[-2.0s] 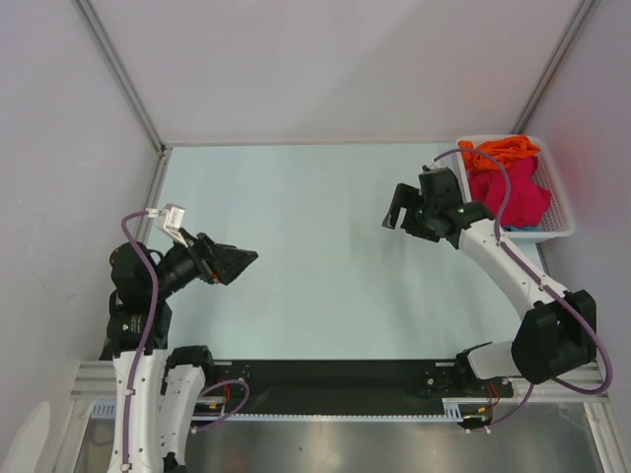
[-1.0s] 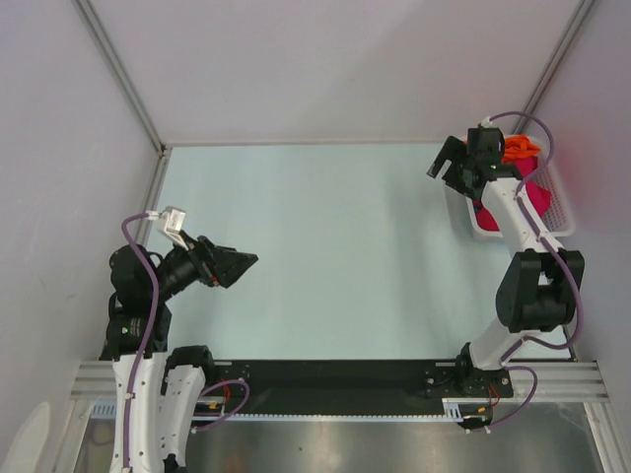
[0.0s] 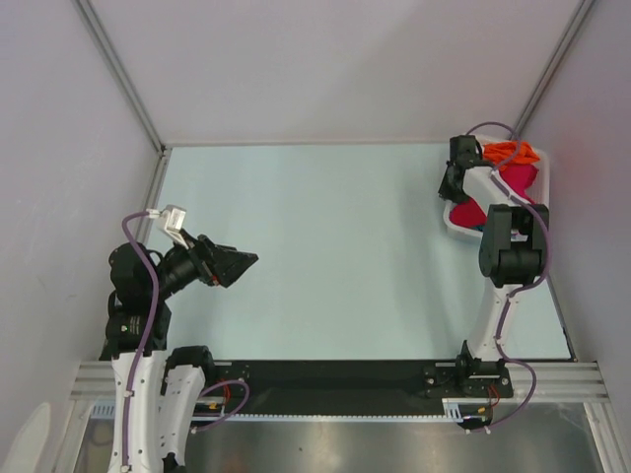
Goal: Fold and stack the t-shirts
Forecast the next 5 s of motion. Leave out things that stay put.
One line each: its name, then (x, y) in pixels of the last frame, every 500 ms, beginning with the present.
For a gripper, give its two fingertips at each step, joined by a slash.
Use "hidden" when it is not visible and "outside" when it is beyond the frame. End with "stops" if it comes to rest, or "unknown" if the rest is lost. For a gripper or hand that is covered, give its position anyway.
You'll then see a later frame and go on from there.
white plastic basket: (498, 189) (378, 199) (266, 233) (260, 236) (253, 230) (260, 229) (289, 215) stops
red t-shirt: (492, 202) (380, 213) (280, 245) (274, 248) (269, 240) (275, 239) (301, 227) stops
orange t-shirt: (501, 153) (355, 167) (222, 211) (215, 216) (212, 208) (221, 206) (251, 190) stops
magenta t-shirt: (499, 184) (374, 192) (258, 225) (253, 229) (248, 222) (255, 221) (284, 207) stops
teal t-shirt: (490, 220) (386, 230) (292, 261) (287, 264) (282, 254) (287, 253) (310, 241) stops
robot's right gripper: (448, 199)/(450, 200) (362, 212)/(364, 212) (245, 282)/(249, 279) (235, 285)/(243, 281) (226, 274)/(236, 271) (237, 275)/(247, 272) (255, 255)/(270, 253) (253, 248)/(272, 247) (262, 228)/(282, 228) (288, 222)/(307, 223) (299, 234)/(299, 234)

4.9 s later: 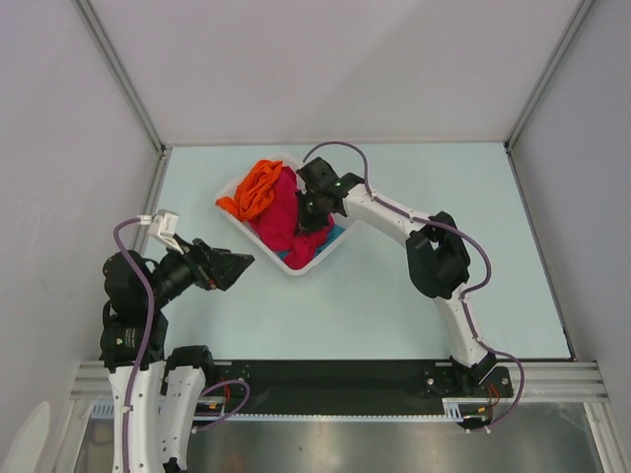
red t-shirt: (300, 227) (310, 209) (365, 180) (397, 195) (402, 213) (403, 225) (400, 236) (396, 242) stops
magenta t-shirt: (284, 207) (292, 209) (298, 213) stops
robot's left gripper: (230, 250)/(251, 254) (231, 252)/(252, 255) (234, 256)/(254, 257) (238, 259)/(256, 258) (239, 259)/(257, 256) (245, 265)/(261, 259) (253, 272)/(267, 265) (266, 258)/(285, 259) (280, 254)/(311, 265) (282, 248)/(313, 260) (319, 241)/(350, 256)
robot's right gripper: (298, 234)/(298, 234) (310, 201)/(310, 201) (395, 134)/(395, 134) (425, 169)/(425, 169) (427, 186)/(427, 186) (431, 196)/(431, 196) (401, 218)/(420, 225) (370, 245)/(390, 251) (379, 249)/(398, 257) (395, 253)/(414, 260) (396, 256)/(414, 264)

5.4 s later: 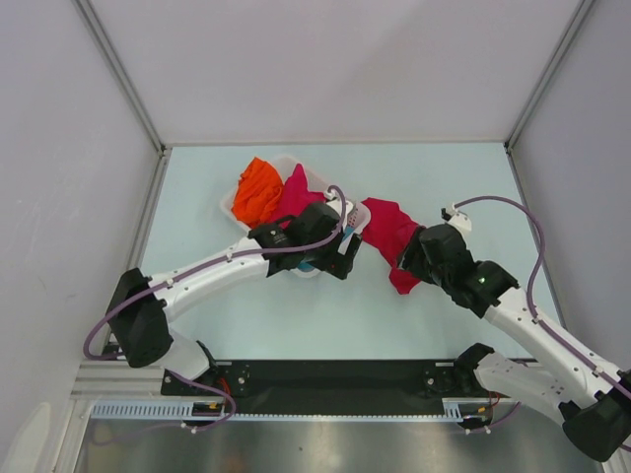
white plastic basket: (295, 216) (277, 218) (255, 220) (223, 224) (174, 235) (175, 232) (177, 220) (185, 200) (185, 198) (179, 195) (173, 190)
orange t-shirt: (257, 192) (239, 197) (217, 204) (184, 216) (131, 241) (130, 240) (129, 234) (145, 218) (146, 220) (148, 219) (152, 215)
magenta t-shirt: (300, 212) (282, 212) (260, 212) (228, 215) (179, 226) (180, 227) (181, 217) (190, 198) (189, 198) (181, 192) (172, 185)
teal t-shirt: (314, 245) (300, 245) (284, 244) (258, 244) (211, 248) (210, 243) (214, 219) (221, 189) (221, 186) (212, 179) (200, 170)
robot's left gripper: (321, 251)/(350, 267) (316, 260)/(346, 273) (312, 268)/(323, 269) (274, 252)/(279, 252) (243, 250)/(248, 248) (242, 246)/(247, 244) (241, 211)/(246, 208) (229, 169)/(251, 154) (257, 174)/(282, 163) (273, 195)/(301, 190) (256, 205)/(283, 197)
robot's right gripper: (399, 257)/(417, 265) (406, 258)/(425, 266) (412, 256)/(432, 263) (414, 255)/(433, 262) (411, 256)/(429, 263) (411, 257)/(428, 263) (406, 260)/(422, 265) (402, 263)/(418, 266) (388, 268)/(403, 271) (379, 274)/(395, 275) (381, 274)/(397, 276)

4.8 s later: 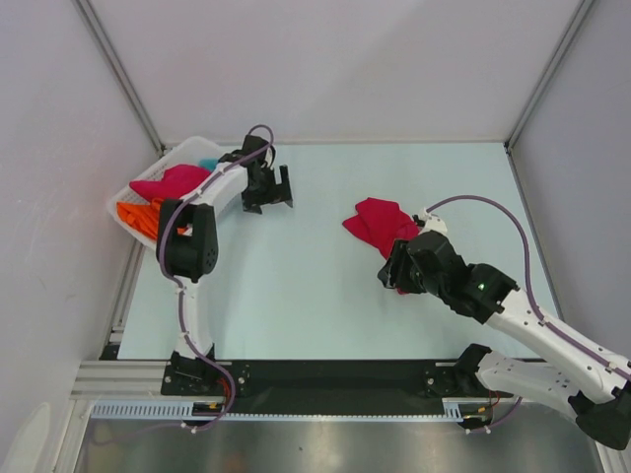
white plastic basket: (175, 193) (168, 182) (164, 174) stops
orange t-shirt: (150, 219) (156, 207) (160, 200) stops
magenta t-shirt: (175, 187) (166, 179) (161, 174) stops
teal t-shirt: (205, 173) (190, 164) (180, 158) stops
robot's left gripper: (262, 211)/(290, 205) (223, 181)/(248, 167) (222, 178)/(243, 161) (290, 190)/(317, 181) (312, 250)/(339, 247) (328, 271)/(351, 268) (323, 271)/(343, 269) (322, 277)/(341, 275) (327, 274)/(343, 273) (326, 277)/(342, 276) (330, 280)/(346, 278)
robot's right gripper: (380, 274)/(395, 276) (386, 272)/(402, 274) (380, 274)/(397, 275) (378, 259)/(400, 264) (376, 256)/(397, 263) (380, 273)/(398, 281) (380, 278)/(397, 286) (381, 276)/(398, 283) (391, 281)/(405, 292) (393, 279)/(407, 290) (401, 285)/(416, 296)

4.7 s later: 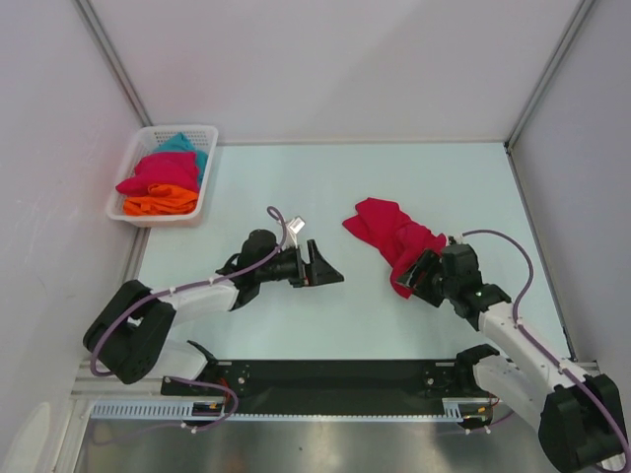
red t-shirt: (394, 242) (394, 242) (396, 239) (400, 248) (406, 268) (413, 280) (416, 279) (414, 279) (413, 280) stops
robot's left gripper: (327, 279)/(343, 277) (331, 280)/(346, 278) (332, 278)/(348, 276) (336, 282)/(352, 280) (351, 289)/(367, 288) (350, 286)/(366, 286) (341, 273)/(360, 274) (329, 217)/(348, 211) (344, 232)/(360, 223) (352, 232)/(369, 224) (366, 232)/(381, 223)
robot's right gripper: (398, 279)/(412, 290) (401, 287)/(416, 298) (400, 268)/(400, 268) (439, 198)/(439, 198) (446, 240)/(446, 240) (450, 227)/(450, 227) (456, 224)/(456, 224) (459, 239)/(459, 239) (456, 254)/(456, 254) (451, 258)/(451, 258) (451, 258)/(451, 258)

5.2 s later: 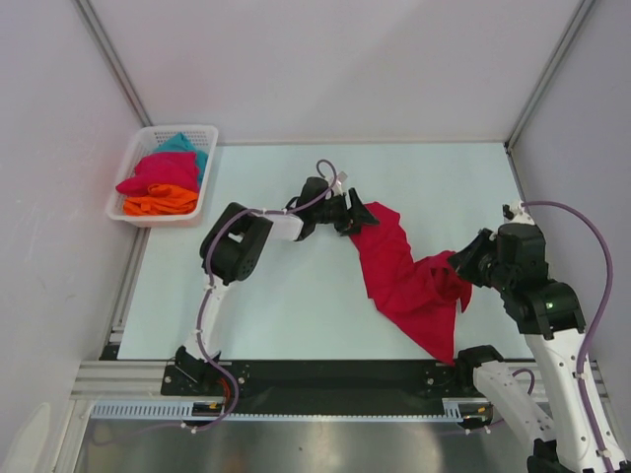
red t-shirt: (410, 282) (410, 283) (380, 231) (351, 199) (341, 223) (344, 191) (343, 185) (331, 234) (330, 248) (334, 250) (337, 251)
robot's left gripper: (370, 230)/(380, 223) (371, 221)/(371, 221) (326, 156)/(326, 156) (252, 142)/(252, 142) (253, 174)/(253, 174) (247, 128)/(247, 128) (232, 138)/(232, 138) (220, 143)/(220, 143) (258, 219)/(258, 219) (253, 184)/(264, 171) (252, 217)/(272, 198)
robot's right gripper: (451, 258)/(451, 258) (452, 267)/(452, 267) (465, 213)/(465, 213) (482, 183)/(482, 183) (458, 234)/(458, 234) (470, 161)/(470, 161) (484, 168)/(484, 168) (475, 191)/(475, 191) (436, 231)/(436, 231) (425, 187)/(432, 192) (399, 225)/(411, 231)

